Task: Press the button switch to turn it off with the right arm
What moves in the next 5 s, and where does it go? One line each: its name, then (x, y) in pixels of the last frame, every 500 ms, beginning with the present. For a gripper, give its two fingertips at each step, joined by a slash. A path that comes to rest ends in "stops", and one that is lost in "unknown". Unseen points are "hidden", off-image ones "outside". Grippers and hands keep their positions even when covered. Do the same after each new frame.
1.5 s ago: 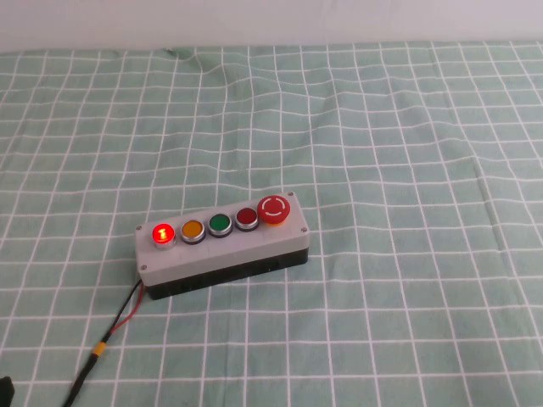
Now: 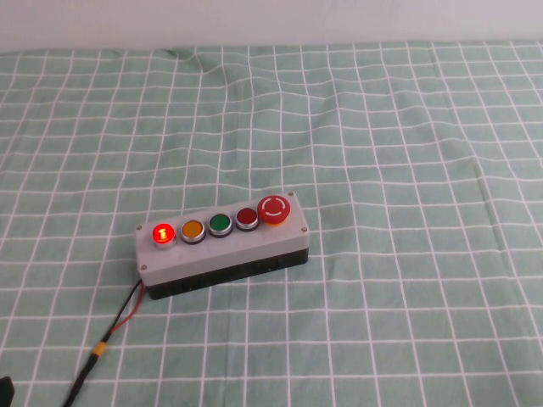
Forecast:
right gripper: outside outside outside outside outside (319, 109)/(316, 94) (157, 198)/(148, 187) (142, 242)/(133, 232) (141, 257)/(132, 247) (115, 224)/(106, 212) (166, 110)/(154, 98)

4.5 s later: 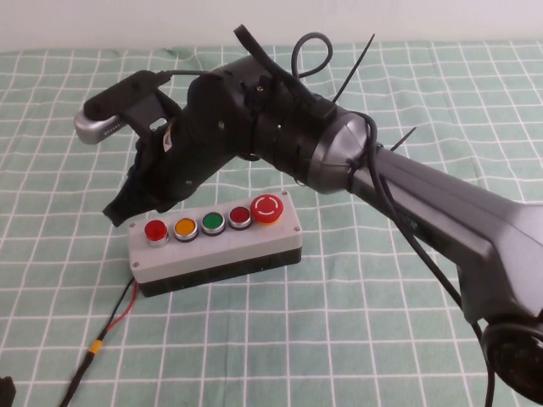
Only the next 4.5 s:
right gripper: (115, 224)/(106, 212) (166, 110)/(154, 98) outside outside outside outside outside outside outside outside

